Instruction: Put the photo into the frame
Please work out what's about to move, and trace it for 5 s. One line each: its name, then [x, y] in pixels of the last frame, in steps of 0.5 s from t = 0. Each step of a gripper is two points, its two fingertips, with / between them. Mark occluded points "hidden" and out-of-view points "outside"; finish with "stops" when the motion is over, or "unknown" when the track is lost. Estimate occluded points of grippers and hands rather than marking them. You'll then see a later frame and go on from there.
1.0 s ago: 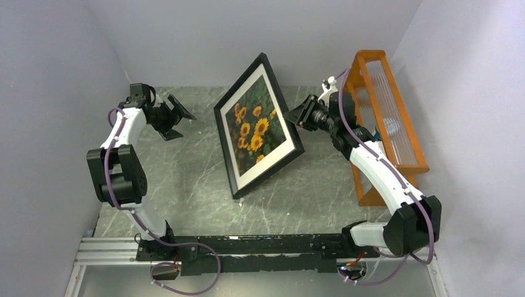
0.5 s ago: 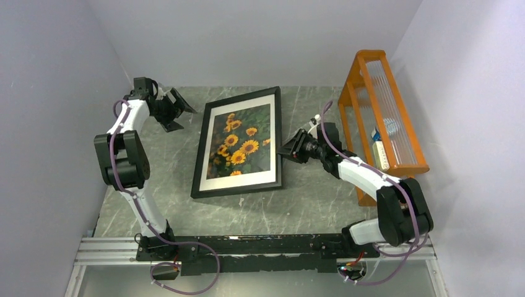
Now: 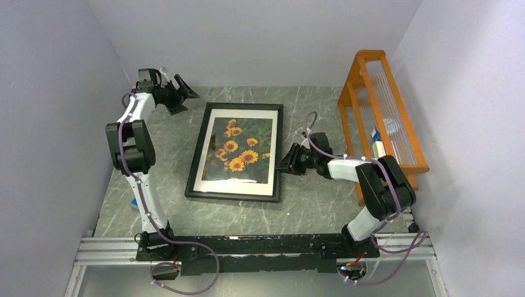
black picture frame with sunflower photo: [238, 152] [238, 152] [238, 152] [238, 152] [237, 153] [230, 159] [223, 164] [221, 166] [221, 166] [222, 165] [236, 157]
robot's left gripper: [188, 108]/[199, 96] [194, 99]/[206, 90] [200, 98]/[209, 90] [203, 102]/[211, 93] [200, 118]/[208, 106] [206, 121]/[215, 112] [217, 121]/[230, 114] [169, 123]/[185, 110] [162, 184]/[179, 168] [170, 185]/[186, 170] [181, 153]/[194, 139]
robot's right gripper: [276, 167]/[279, 169] [280, 160]/[283, 161] [268, 172]/[273, 171] [270, 176]/[278, 175] [270, 178]/[282, 178] [252, 200]/[263, 197] [236, 202]/[248, 198] [259, 143]/[274, 142] [277, 130]/[293, 133] [269, 136]/[283, 140] [282, 152]/[296, 156]

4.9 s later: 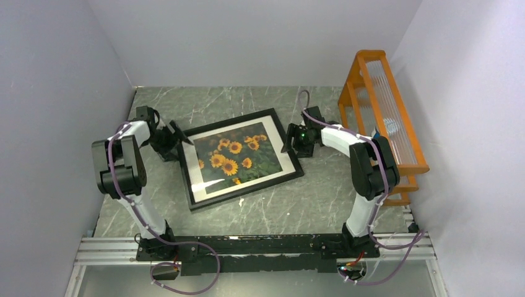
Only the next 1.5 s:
robot's left gripper: [180, 157]/[193, 144] [174, 136]/[188, 122] [151, 128]/[174, 116] [121, 158]/[148, 143]
robot's right gripper: [281, 151]/[295, 155] [297, 136]/[314, 141] [329, 126]/[354, 136] [362, 124]/[390, 137]

